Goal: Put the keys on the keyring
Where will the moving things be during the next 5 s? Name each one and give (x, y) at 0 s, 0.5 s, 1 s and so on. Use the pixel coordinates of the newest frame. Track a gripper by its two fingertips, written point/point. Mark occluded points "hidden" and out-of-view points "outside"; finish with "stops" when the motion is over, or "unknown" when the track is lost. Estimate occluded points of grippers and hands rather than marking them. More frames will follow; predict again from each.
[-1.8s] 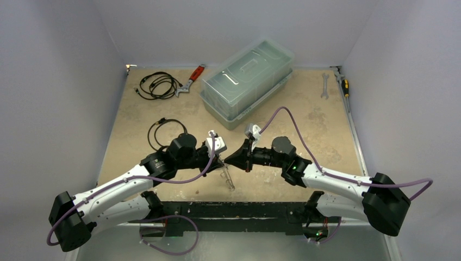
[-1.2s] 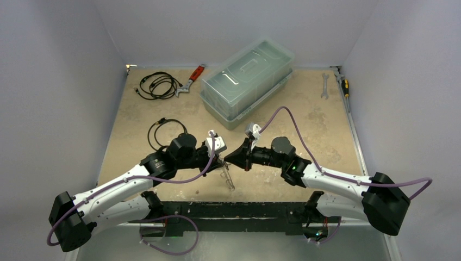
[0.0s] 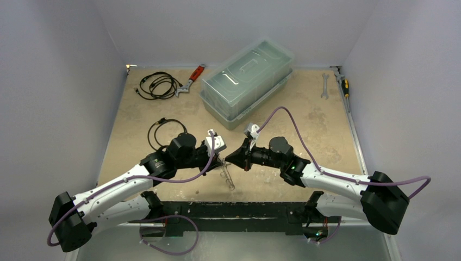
robot's left gripper: (222, 163)/(223, 164) (222, 163)/(223, 164) (222, 163)/(223, 164) (223, 163)/(223, 164) (224, 165)/(224, 165) (227, 168)/(227, 169) (227, 169)/(228, 170) stops
robot's right gripper: (225, 157)/(225, 157) (225, 159)/(226, 157) (224, 158)/(232, 145) (227, 158)/(236, 143) (230, 163)/(237, 146) (230, 170)/(231, 158) (228, 168)/(229, 162) (227, 166)/(227, 163) (225, 168)/(225, 165) stops

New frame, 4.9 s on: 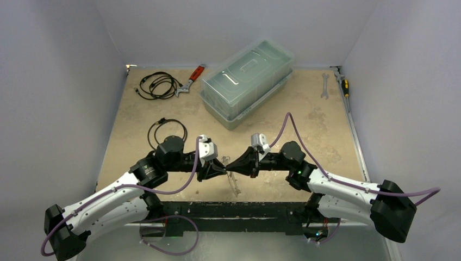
large metal keyring with keys: (231, 177) (229, 177) (225, 180) (225, 181) (228, 180) (221, 182) (220, 181) (220, 181) (220, 180) (222, 180) (225, 173)
robot's left gripper: (226, 168)/(227, 172) (224, 164)/(225, 172) (224, 165)/(225, 171) (226, 170)/(226, 172) (226, 172)/(226, 173) (225, 171)/(225, 172) (225, 169)/(225, 170) (225, 168)/(225, 169) (225, 168)/(225, 169) (223, 160)/(225, 172) (225, 158)/(225, 166)

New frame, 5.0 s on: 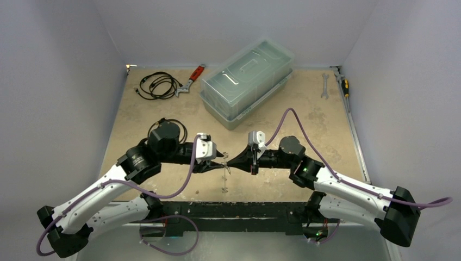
robot's left gripper: (224, 157)/(224, 166) (226, 162)/(225, 168) (227, 165)/(227, 170) (228, 169)/(228, 170) (228, 166)/(228, 167) (228, 164)/(228, 165) (227, 164)/(227, 165) (226, 162)/(226, 163) stops
robot's right gripper: (227, 163)/(227, 163) (228, 168)/(228, 168) (228, 168)/(228, 168) (228, 168)/(228, 168) (230, 168)/(233, 152) (233, 167)/(234, 157) (230, 166)/(230, 163) (229, 163)/(229, 163) (227, 165)/(227, 158) stops

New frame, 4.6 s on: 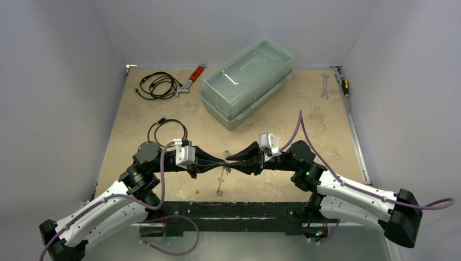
robot's left gripper: (226, 162)/(226, 163) (225, 160)/(226, 162) (225, 159)/(225, 160) (225, 156)/(225, 163) (223, 154)/(224, 163) (222, 152)/(222, 161) (227, 157)/(226, 164) (229, 162)/(228, 164) (229, 162)/(229, 163) (229, 161)/(229, 162) (228, 158)/(228, 159)
robot's right gripper: (226, 164)/(226, 159) (225, 163)/(225, 158) (224, 161)/(224, 160) (225, 159)/(225, 159) (227, 155)/(227, 155) (228, 159)/(228, 159) (228, 162)/(228, 162) (228, 163)/(228, 163) (228, 163)/(228, 161) (238, 159)/(241, 145) (236, 160)/(238, 150)

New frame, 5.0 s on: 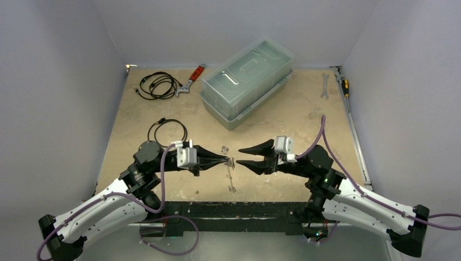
robot's right gripper: (236, 160)/(238, 150) (232, 164)/(233, 151) (233, 161)/(235, 148) (230, 158)/(231, 152) (229, 158)/(229, 157) (229, 158)/(229, 158) (227, 157)/(227, 157) (230, 158)/(230, 158) (229, 159)/(229, 157) (228, 164)/(229, 152) (226, 163)/(226, 154)

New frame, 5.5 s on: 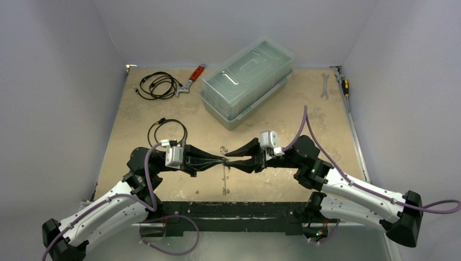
robot's left gripper: (225, 158)/(225, 159) (225, 158)/(225, 159) (224, 159)/(224, 160) (222, 152)/(222, 166) (215, 144)/(217, 160) (218, 150)/(218, 163) (223, 156)/(223, 166) (224, 165)/(224, 166) stops
robot's right gripper: (225, 162)/(225, 155) (224, 162)/(224, 157) (222, 161)/(222, 161) (223, 160)/(223, 160) (224, 153)/(224, 153) (224, 161)/(224, 161) (224, 165)/(224, 165) (224, 166)/(224, 166) (230, 165)/(231, 149) (238, 160)/(242, 146) (232, 165)/(233, 157)

